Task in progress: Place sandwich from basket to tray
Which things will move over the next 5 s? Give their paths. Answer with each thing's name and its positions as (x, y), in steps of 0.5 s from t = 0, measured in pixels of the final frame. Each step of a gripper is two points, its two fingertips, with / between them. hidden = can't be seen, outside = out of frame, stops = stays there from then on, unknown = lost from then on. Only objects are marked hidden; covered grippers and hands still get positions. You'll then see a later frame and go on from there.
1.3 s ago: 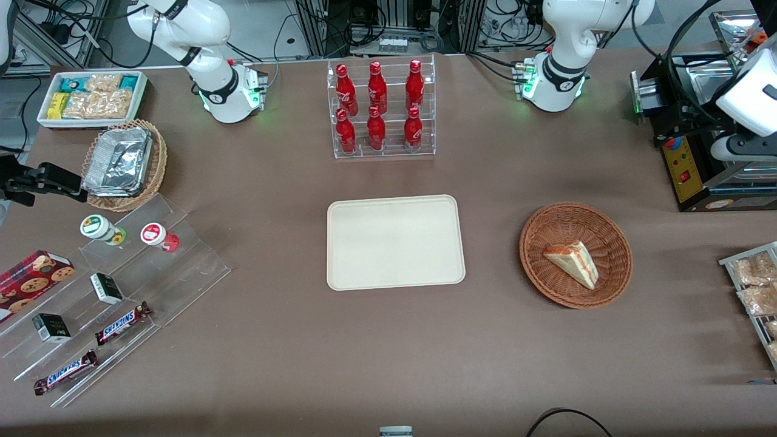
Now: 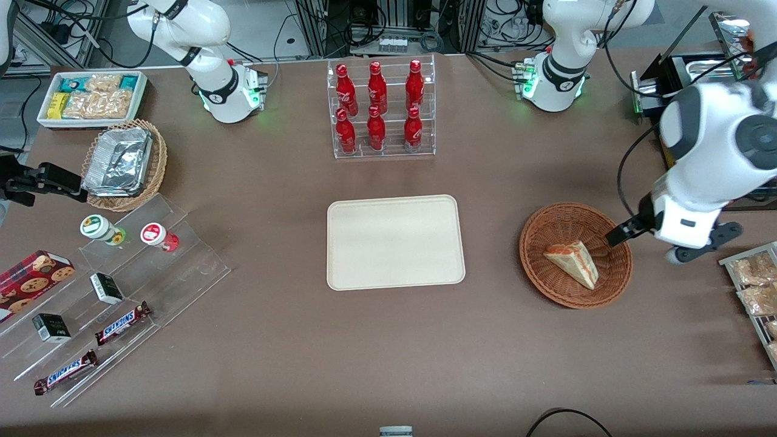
triangular sandwich: (574, 262) (574, 262) (574, 262) (576, 261) (580, 260) (565, 257) (507, 253) (449, 249) (422, 248) (400, 248) (399, 250)
gripper: (611, 243)/(645, 225) (574, 248)/(599, 225) (569, 256)/(591, 233) (565, 261)/(584, 239) (571, 258)/(578, 249) (586, 246)/(590, 241) (525, 233)/(530, 229) (444, 224)/(450, 223) (411, 227)/(416, 227) (398, 232)/(403, 231) (396, 236)/(406, 235)

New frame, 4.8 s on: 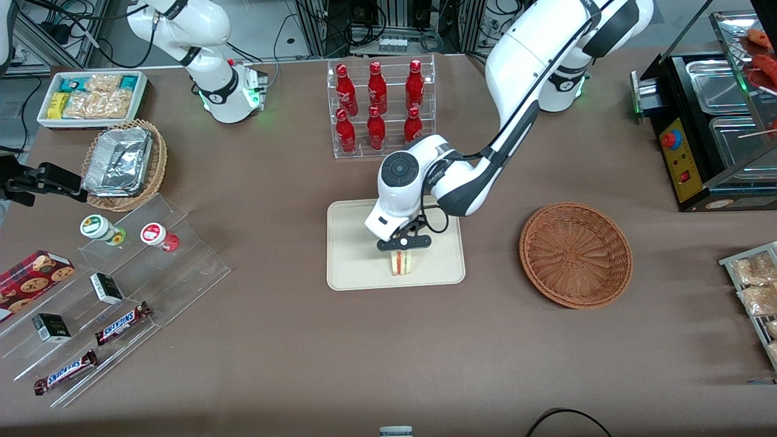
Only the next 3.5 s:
gripper: (398, 235)/(403, 235) (389, 236)/(412, 234) (397, 238)/(433, 230) (474, 232)/(514, 217) (566, 222)/(610, 209) (612, 199)/(659, 191) (620, 185)/(669, 178) (617, 172)/(666, 166)

